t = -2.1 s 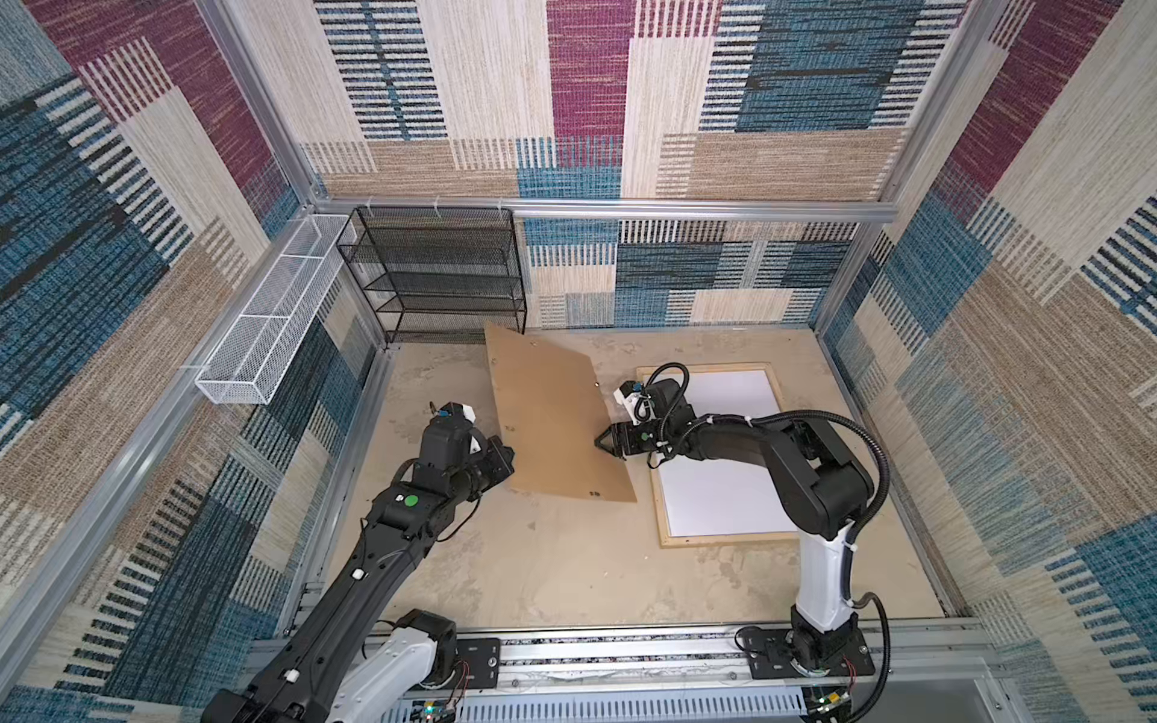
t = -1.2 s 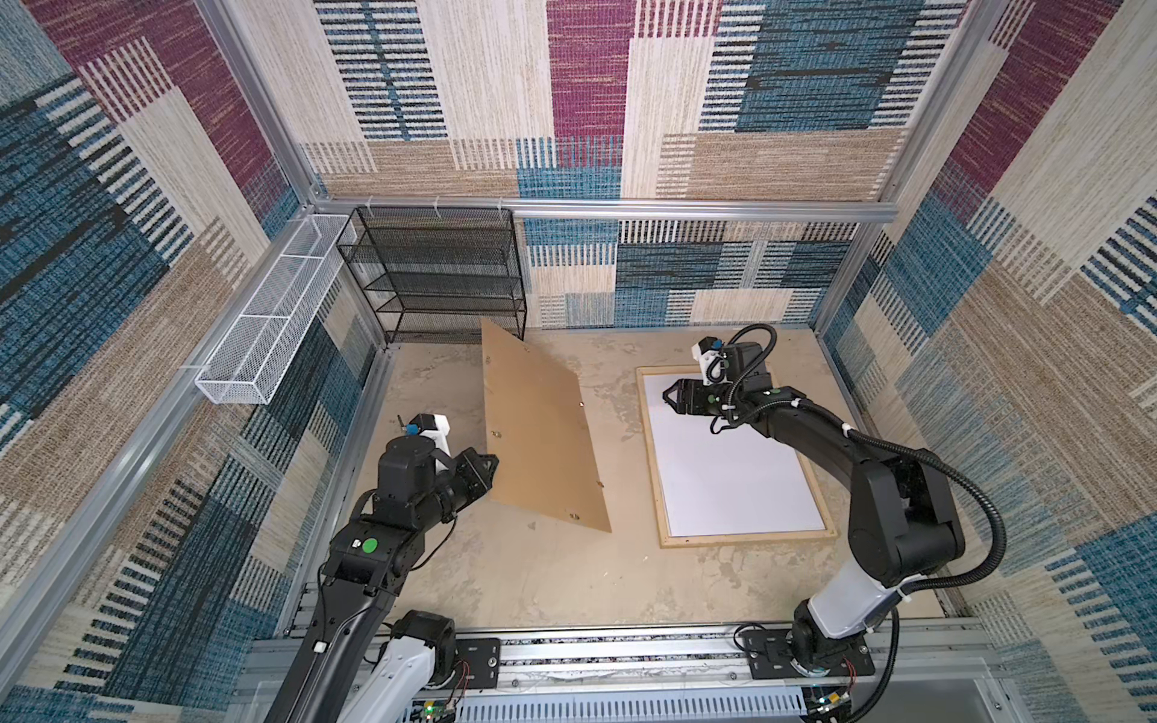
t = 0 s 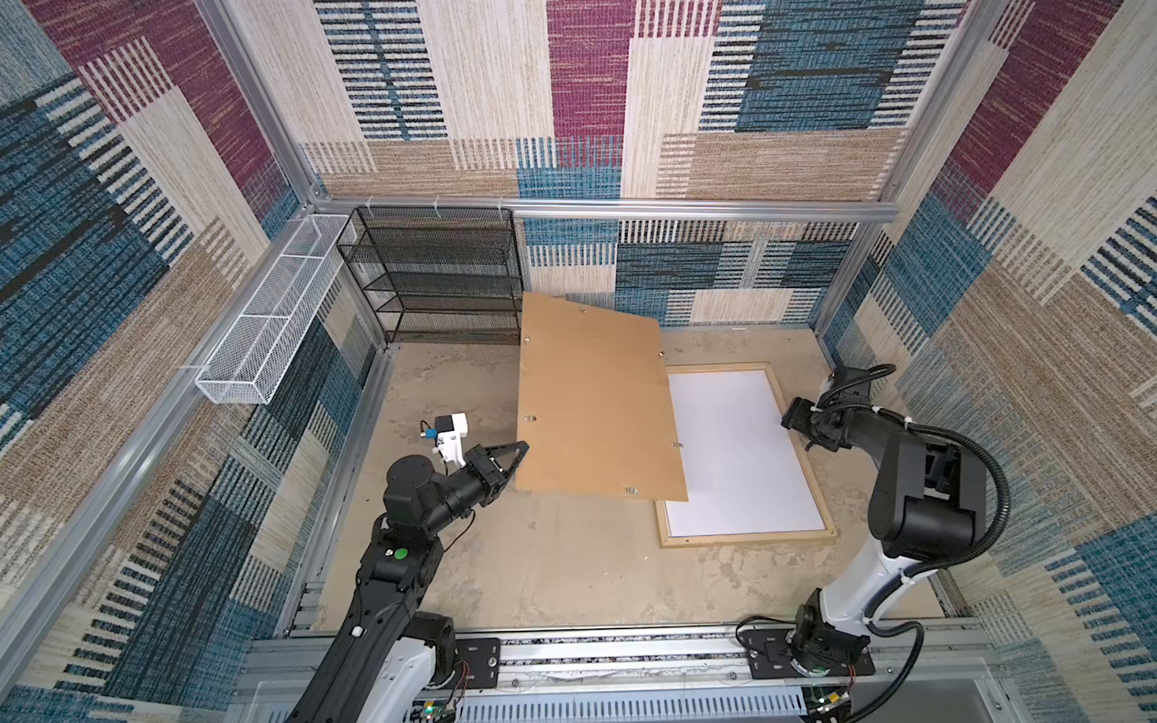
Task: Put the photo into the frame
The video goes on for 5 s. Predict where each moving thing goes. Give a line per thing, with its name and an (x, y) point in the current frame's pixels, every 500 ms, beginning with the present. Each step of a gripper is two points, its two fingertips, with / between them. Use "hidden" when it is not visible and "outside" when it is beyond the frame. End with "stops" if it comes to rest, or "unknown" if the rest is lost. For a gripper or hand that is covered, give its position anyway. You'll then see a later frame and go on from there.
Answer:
brown backing board: (597, 401) (604, 410) (623, 428) (620, 442) (615, 434) (615, 434) (618, 428) (618, 426) (616, 433) (613, 438) (614, 442)
wooden picture frame: (725, 450) (721, 450) (686, 453) (646, 458) (631, 461) stops
white photo sheet: (725, 450) (721, 450) (686, 453) (646, 458) (631, 461) stops
robot's left gripper: (524, 445)/(524, 444) (533, 450)/(534, 449) (553, 460)/(554, 459) (556, 477)/(556, 477) (549, 474)/(549, 473) (554, 469)/(555, 468) (555, 464)/(555, 464) (553, 463)/(554, 463) (552, 472)/(553, 471) (549, 478)/(549, 477) (552, 484)/(552, 483)
robot's right gripper: (784, 416)/(813, 431) (769, 420)/(794, 435) (738, 426)/(759, 440) (698, 435)/(717, 447) (698, 427)/(719, 436) (681, 439)/(696, 443) (675, 465)/(689, 468) (674, 471)/(688, 474) (679, 452)/(704, 456) (691, 424)/(717, 432) (683, 420)/(705, 430)

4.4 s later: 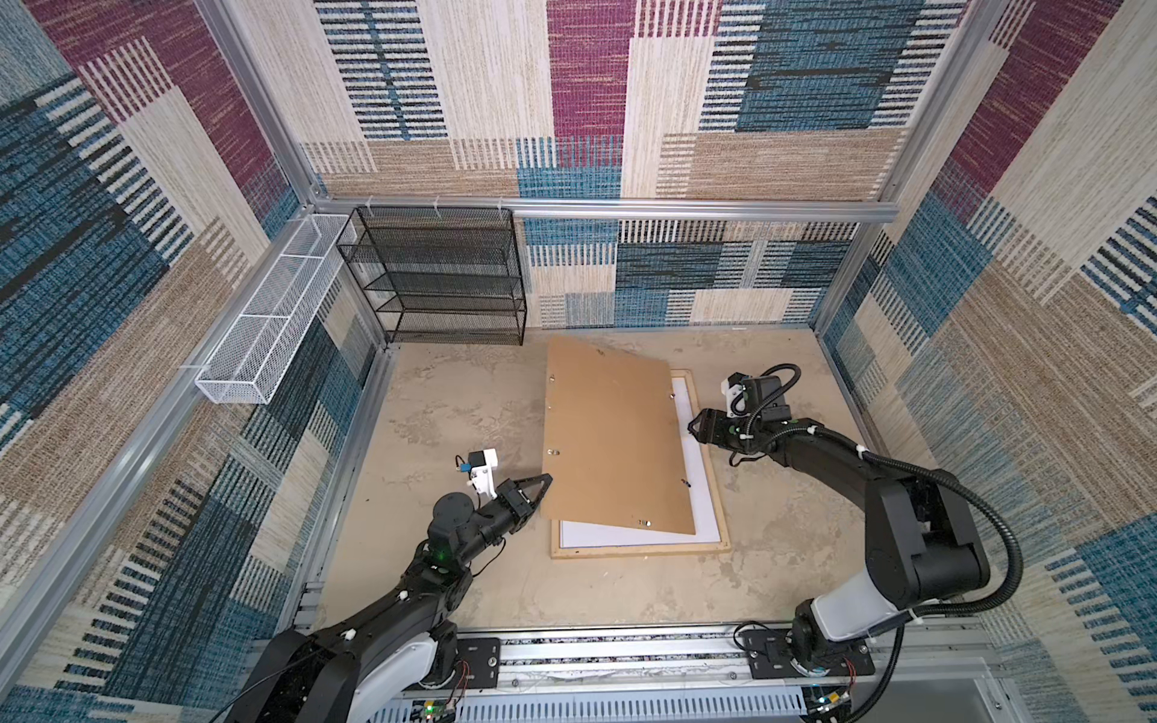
brown backing board: (613, 437) (614, 442) (614, 446) (614, 450) (611, 453) (613, 452) (613, 452) (617, 451) (629, 448) (639, 446) (639, 449)
robot's left gripper: (549, 478)/(549, 477) (551, 484)/(552, 483) (554, 487)/(554, 486) (541, 500)/(541, 499) (548, 496)/(548, 495) (548, 493)/(549, 493) (547, 495)/(548, 494) (554, 489)/(554, 489) (566, 485)/(567, 485) (578, 482)/(579, 481) (566, 492)/(577, 484)

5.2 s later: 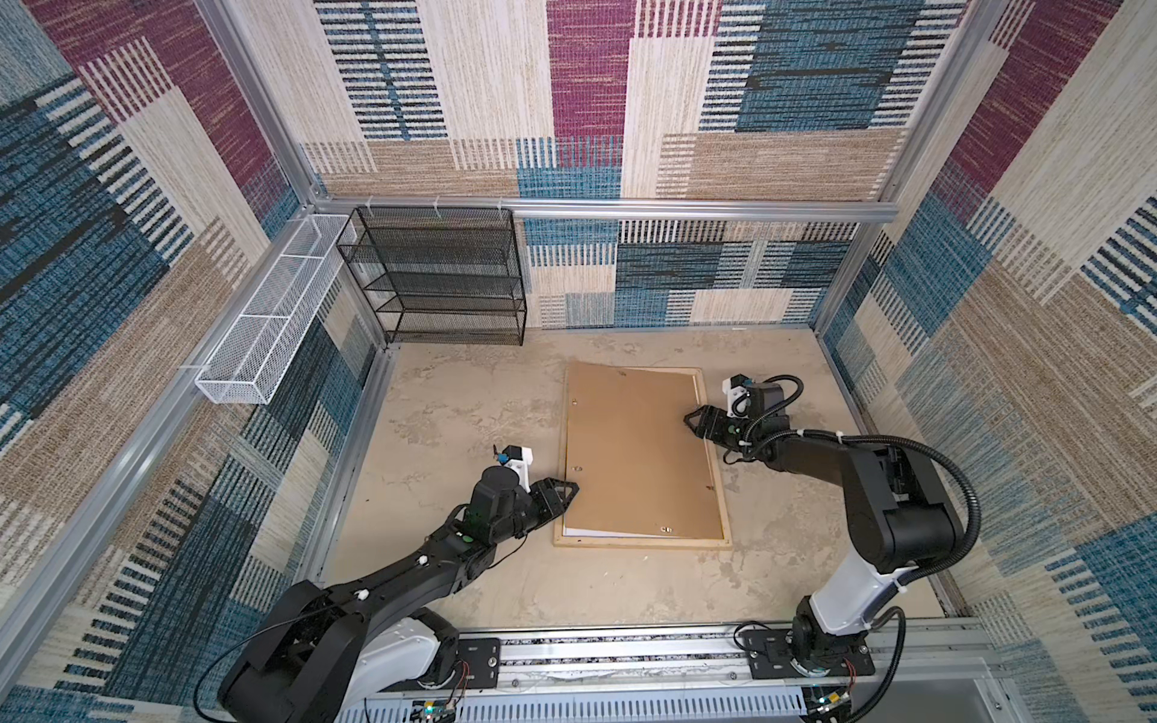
robot's left gripper: (565, 495)/(577, 487) (564, 494)/(579, 484) (556, 492)/(573, 484) (558, 507)/(574, 503) (560, 504)/(570, 502) (567, 489)/(573, 489) (566, 494)/(573, 494) (561, 496)/(576, 495) (556, 460)/(566, 459) (568, 457)/(574, 456) (573, 454)/(576, 453)
robot's right gripper: (685, 420)/(707, 429) (685, 420)/(707, 429) (685, 420)/(707, 429) (686, 420)/(708, 429) (688, 423)/(711, 432) (695, 416)/(719, 424) (663, 422)/(680, 425) (629, 419)/(638, 421) (600, 415)/(607, 415) (588, 413)/(593, 413) (581, 413)/(585, 414)

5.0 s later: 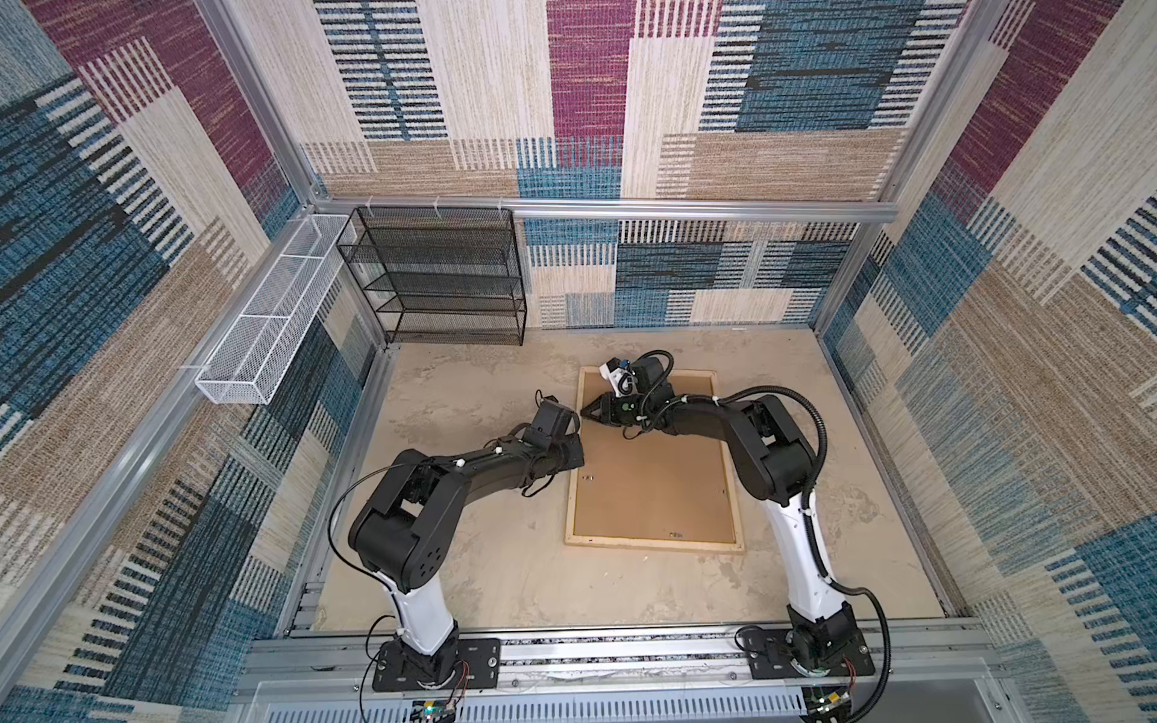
robot's left gripper: (572, 454)/(576, 453) (572, 456)/(579, 454) (573, 456)/(579, 455) (573, 457)/(579, 456) (575, 456)/(581, 455) (577, 454)/(583, 453) (577, 452)/(583, 451) (569, 450)/(581, 448) (567, 469)/(578, 467) (575, 488)/(583, 487) (579, 485)/(585, 484)
robot's right gripper: (581, 413)/(586, 414) (585, 408)/(587, 408) (596, 404)/(596, 404) (589, 410)/(589, 410) (586, 407)/(587, 407) (585, 405)/(586, 405) (585, 406)/(586, 406) (602, 426)/(609, 425) (614, 452)/(614, 452) (597, 471)/(598, 471) (595, 473)/(596, 473)

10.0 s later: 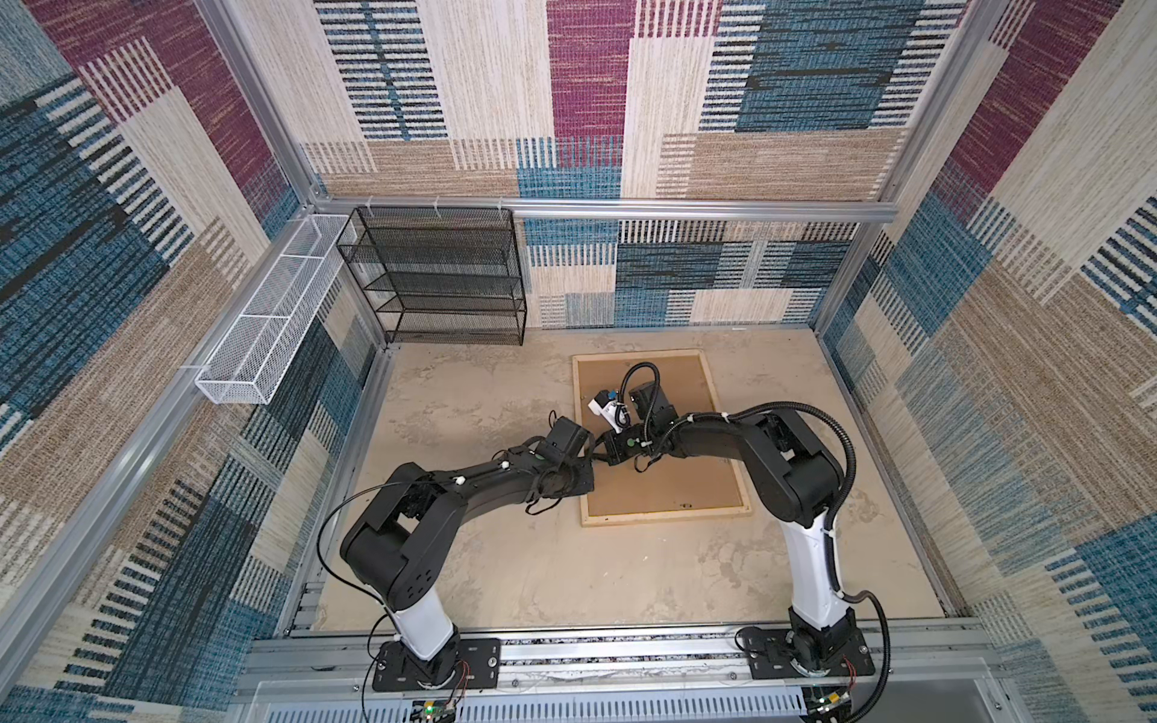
robot's left gripper: (581, 485)/(587, 484) (581, 485)/(587, 484) (581, 485)/(587, 484) (581, 485)/(587, 485) (590, 474)/(596, 474) (572, 447)/(590, 451) (563, 494)/(585, 495) (590, 511)/(612, 506) (589, 511)/(613, 504) (575, 490)/(597, 482) (556, 443)/(577, 439)
robot's right gripper: (586, 456)/(587, 456) (586, 460)/(587, 460) (586, 460)/(586, 460) (591, 454)/(591, 454) (635, 405)/(648, 403) (666, 396)/(686, 397) (676, 360)/(700, 361) (685, 334)/(707, 334) (687, 354)/(708, 355) (694, 358)/(715, 359) (733, 399)/(756, 405)

